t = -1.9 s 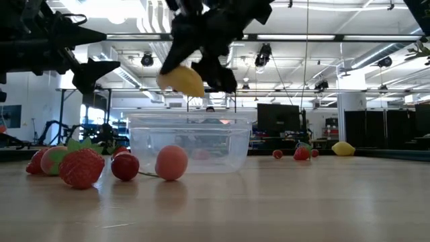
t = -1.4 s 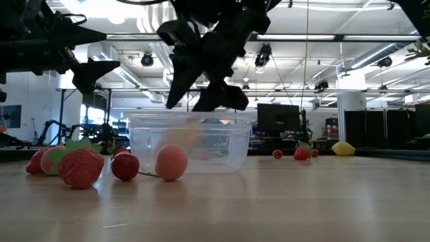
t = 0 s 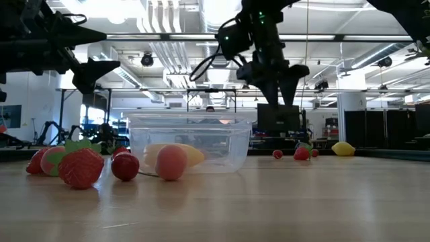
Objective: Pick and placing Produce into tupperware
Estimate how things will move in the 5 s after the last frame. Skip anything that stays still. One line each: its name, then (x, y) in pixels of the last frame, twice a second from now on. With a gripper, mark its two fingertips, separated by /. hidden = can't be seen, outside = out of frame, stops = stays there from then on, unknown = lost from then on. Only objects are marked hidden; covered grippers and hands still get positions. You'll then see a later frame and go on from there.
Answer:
robot's right gripper: (275, 115)/(288, 114) (193, 70)/(206, 83) outside outside (281, 0)/(289, 16) (307, 61)/(318, 67) (326, 96)/(340, 98) (302, 106)/(315, 108) (314, 94)/(325, 91) (292, 113)/(306, 118) (247, 75)/(257, 84)

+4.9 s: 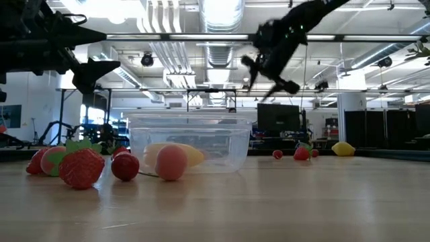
robot's right gripper: (248, 92)/(260, 100) (290, 49)/(302, 52) (320, 83)/(334, 82) (330, 116)/(345, 114) (331, 121)/(347, 120) (319, 132)/(335, 134) (336, 120)/(351, 122) (349, 124)/(356, 128) (349, 131)/(354, 136) (346, 139)/(350, 144) (344, 143)/(351, 148)

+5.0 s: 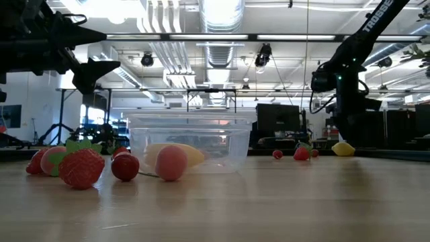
yellow lemon: (343, 149) (349, 149) (355, 149) (351, 149) (361, 149) (362, 149) (362, 149) (362, 149) (363, 149) (361, 149) (357, 150)
robot's right gripper: (344, 143)/(351, 148) (333, 153)/(339, 158) (357, 143)/(366, 146) (351, 146)/(358, 150) (353, 151)/(360, 154) (351, 149)/(361, 152) (355, 148)/(363, 151) (357, 142)/(367, 145) (363, 146)/(375, 148) (358, 148)/(372, 151) (353, 152)/(368, 154)

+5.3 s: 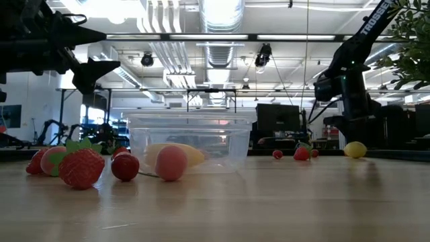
yellow lemon: (355, 150) (345, 150) (333, 150) (323, 150) (319, 150) (319, 150) (319, 150) (319, 150) (319, 150) (319, 150) (313, 141)
robot's right gripper: (354, 154)/(370, 155) (344, 152)/(360, 154) (325, 144)/(341, 148) (318, 144)/(334, 148) (315, 145)/(329, 150) (313, 145)/(328, 150) (311, 143)/(332, 150) (307, 145)/(329, 153) (307, 149)/(328, 157) (310, 151)/(324, 157) (310, 151)/(323, 156)

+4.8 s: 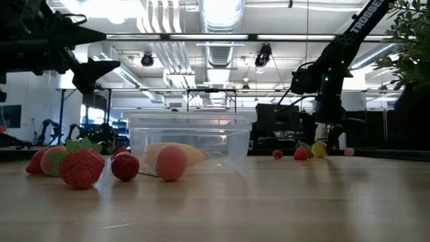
yellow lemon: (319, 149) (303, 130) (288, 110) (270, 83) (251, 57) (236, 85) (220, 113) (207, 137) (209, 142) (210, 146) (210, 149)
robot's right gripper: (310, 151)/(324, 156) (304, 140)/(317, 146) (289, 118)/(303, 124) (261, 81)/(275, 90) (246, 45)/(260, 59) (206, 48)/(216, 65) (201, 108)/(206, 111) (203, 133)/(209, 125) (199, 80)/(215, 73) (202, 75)/(219, 74) (217, 53)/(232, 56)

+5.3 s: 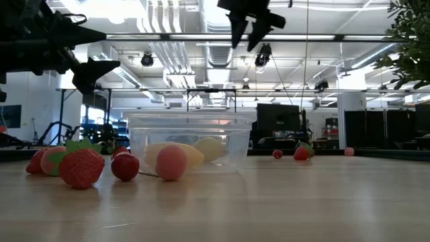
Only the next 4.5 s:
robot's right gripper: (241, 50)/(255, 52) (268, 68)/(280, 67) (278, 82)/(293, 83) (296, 88)/(311, 89) (351, 86)/(370, 85) (350, 123)/(368, 125) (353, 133)/(366, 137) (326, 88)/(341, 93) (307, 63)/(320, 64) (285, 96)/(297, 95)

